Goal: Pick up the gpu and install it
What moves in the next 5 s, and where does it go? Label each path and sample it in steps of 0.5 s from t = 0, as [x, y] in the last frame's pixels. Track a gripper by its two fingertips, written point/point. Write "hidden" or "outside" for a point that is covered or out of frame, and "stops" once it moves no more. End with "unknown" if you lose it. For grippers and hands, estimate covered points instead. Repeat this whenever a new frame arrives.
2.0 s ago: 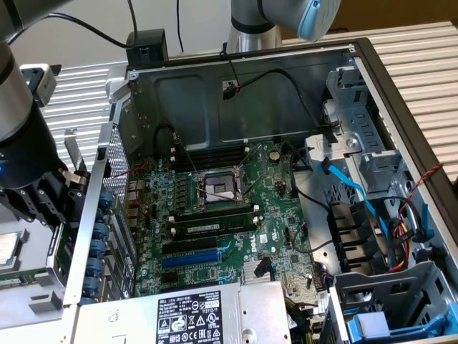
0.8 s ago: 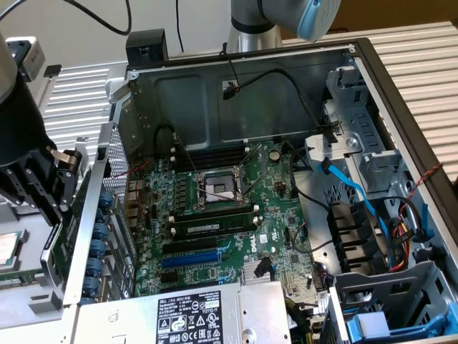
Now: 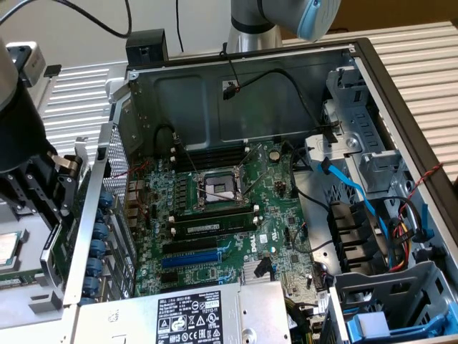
green graphics card with black fan: [67, 226] [67, 226] [68, 227] [68, 228] [66, 225] [64, 222] stops
gray parts tray: [30, 247] [30, 247] [30, 248] [31, 248] [29, 246] [27, 244] stops
black robot gripper: [58, 230]/[69, 229] [60, 235]/[71, 235] [61, 239]/[72, 239] [62, 243]/[74, 243] [59, 239]/[71, 239] [56, 235]/[68, 235] [53, 230]/[65, 231] [50, 228]/[62, 229] [49, 228]/[62, 229] [52, 228]/[64, 229] [53, 229]/[65, 230]

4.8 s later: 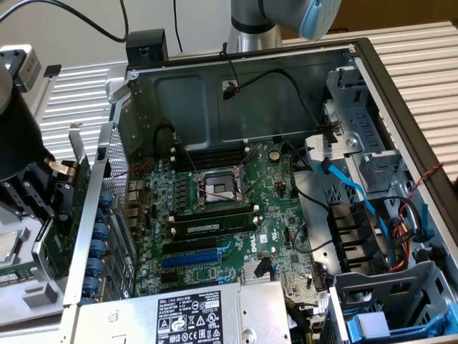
green graphics card with black fan: [62, 218] [62, 220] [63, 223] [63, 226] [62, 224] [61, 221] [60, 219] [57, 212] [51, 202] [44, 189] [37, 175]
black robot gripper: [53, 228]/[65, 229] [54, 231]/[66, 231] [54, 234]/[67, 234] [55, 237]/[67, 237] [54, 235]/[66, 235] [52, 232]/[64, 232] [50, 230]/[63, 230] [46, 223]/[59, 224] [40, 212]/[53, 213] [32, 199]/[46, 200] [22, 185]/[37, 186]

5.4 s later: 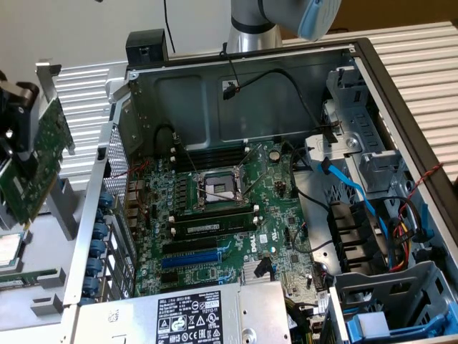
green graphics card with black fan: [31, 163] [28, 156] [23, 146] [18, 135] [11, 118] [5, 97] [4, 80] [9, 70] [23, 67] [39, 66] [54, 65]
black robot gripper: [14, 172]/[30, 173] [11, 165]/[26, 168] [6, 155]/[21, 158] [0, 143]/[14, 145] [0, 125]/[5, 126] outside outside [0, 74]/[1, 73] [7, 73]/[15, 73] [16, 72]/[33, 72] [33, 71]/[50, 71]

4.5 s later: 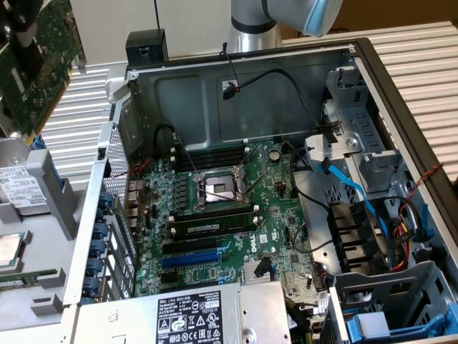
green graphics card with black fan: [39, 66] [54, 65] [69, 64] [86, 63] [106, 61] [124, 60] [143, 58] [162, 58] [169, 57] [172, 56] [174, 56]
black robot gripper: [16, 72]/[33, 72] [33, 71]/[50, 71] [50, 70]/[68, 70] [70, 69]/[86, 69] [92, 68]/[107, 68] [113, 66]/[128, 66] [135, 64]/[149, 63] [156, 62]/[170, 61] [164, 61]/[178, 60] [168, 61]/[183, 59] [170, 60]/[185, 59]

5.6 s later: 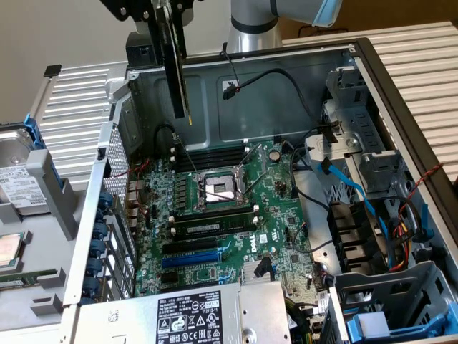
green graphics card with black fan: [172, 55] [170, 55] [169, 55] [167, 55] [166, 55] [164, 55] [162, 55] [160, 55] [158, 56] [156, 56] [153, 58]
black robot gripper: [168, 60]/[182, 58] [167, 61]/[181, 58] [164, 63]/[178, 59] [158, 67]/[175, 60] [157, 67]/[173, 61] [157, 68]/[172, 61] [157, 69]/[171, 61] [157, 70]/[169, 62] [156, 71]/[168, 63] [156, 71]/[166, 63] [155, 72]/[164, 64]

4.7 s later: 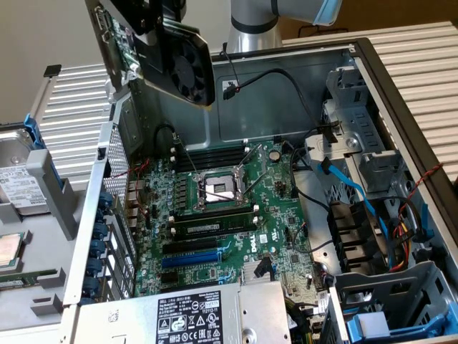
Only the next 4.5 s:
green graphics card with black fan: [155, 57] [152, 58] [149, 59] [147, 60] [145, 61] [143, 62] [140, 65] [136, 66] [131, 67] [127, 67]
black robot gripper: [155, 72]/[165, 63] [155, 72]/[164, 64] [155, 73]/[162, 64] [154, 74]/[161, 65] [154, 74]/[160, 66] [154, 75]/[159, 66] [154, 76]/[157, 67] [152, 77]/[154, 68] [149, 78]/[150, 68] [146, 78]/[147, 69]

